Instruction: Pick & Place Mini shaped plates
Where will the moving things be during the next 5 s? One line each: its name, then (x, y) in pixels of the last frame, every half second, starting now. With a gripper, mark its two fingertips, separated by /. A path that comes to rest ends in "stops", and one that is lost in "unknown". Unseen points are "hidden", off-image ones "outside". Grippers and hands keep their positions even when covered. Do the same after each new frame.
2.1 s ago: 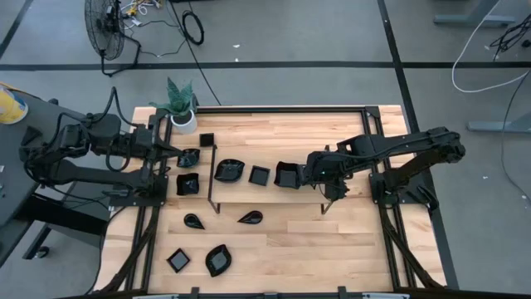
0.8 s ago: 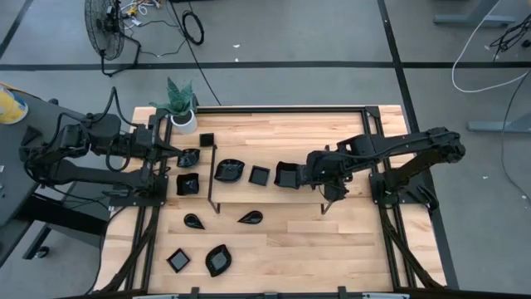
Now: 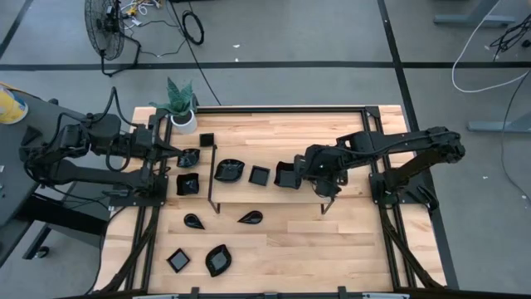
robot's right gripper: (307, 180)/(303, 179) (305, 174)/(303, 171) (308, 175)/(305, 171) (312, 170)/(310, 166) (314, 172)/(314, 172) (310, 174)/(309, 174) (309, 172)/(309, 172) (311, 172)/(311, 172) (315, 171)/(315, 171) (316, 170)/(316, 170) (311, 164)/(311, 164)

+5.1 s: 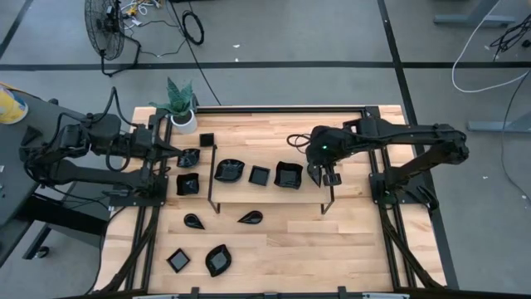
robot's right gripper: (311, 163)/(311, 163) (317, 157)/(317, 157) (325, 156)/(325, 156) (330, 165)/(330, 165) (342, 166)/(342, 166) (344, 167)/(344, 167) (344, 165)/(344, 165) (344, 165)/(344, 165) (344, 165)/(344, 164) (349, 161)/(349, 160) (373, 155)/(373, 154)

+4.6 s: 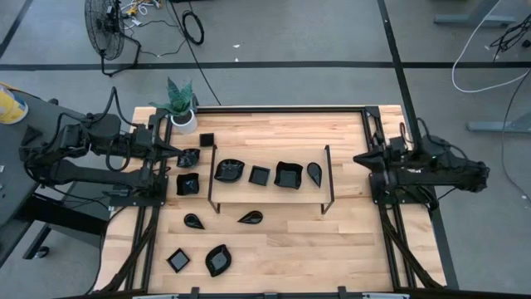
robot's left gripper: (183, 154)/(183, 154) (183, 154)/(183, 154) (183, 154)/(183, 154) (184, 149)/(184, 149) (183, 130)/(183, 130) (183, 129)/(183, 129) (197, 120)/(199, 125) (202, 112)/(208, 125) (187, 116)/(197, 119) (175, 131)/(186, 131) (178, 139)/(188, 137)
robot's right gripper: (353, 160)/(353, 159) (379, 154)/(379, 154) (406, 149)/(406, 149) (412, 148)/(411, 147) stops

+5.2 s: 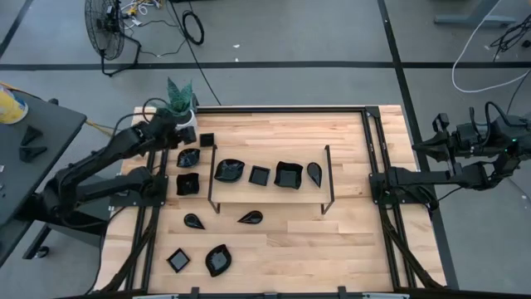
robot's left gripper: (185, 137)/(195, 135) (189, 139)/(199, 136) (194, 141)/(204, 140) (198, 140)/(209, 140) (199, 143)/(209, 143) (202, 143)/(207, 143) (204, 143)/(206, 143) (206, 142)/(207, 142) (206, 141)/(207, 141) (209, 142)/(209, 142) (210, 137)/(210, 137)

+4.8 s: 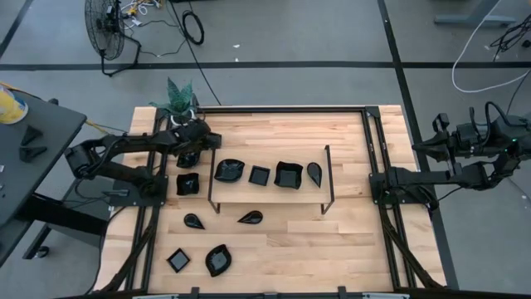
small black square plate: (207, 140) (212, 129) (217, 118) (222, 108) (238, 138) (241, 157) (252, 163) (255, 167) (256, 169) (257, 171) (257, 173)
robot's left gripper: (211, 141)/(211, 141) (211, 133)/(211, 133) (210, 122)/(210, 122) (216, 111)/(216, 111) (231, 139)/(231, 139) (234, 160)/(234, 160) (245, 167)/(245, 167) (248, 170)/(248, 170) (248, 172)/(249, 172) stops

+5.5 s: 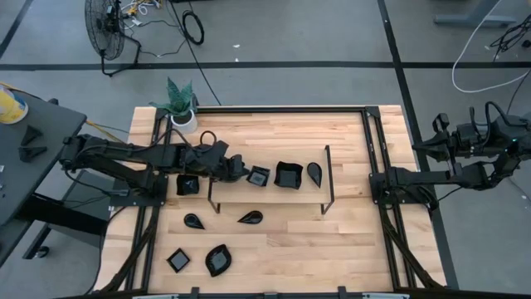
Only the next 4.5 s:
robot's left gripper: (249, 174)/(251, 173) (253, 175)/(255, 175) (255, 188)/(255, 188) (260, 187)/(260, 188) (256, 181)/(254, 194) (259, 183)/(255, 196) (258, 180)/(254, 191) (257, 182)/(255, 188) stops

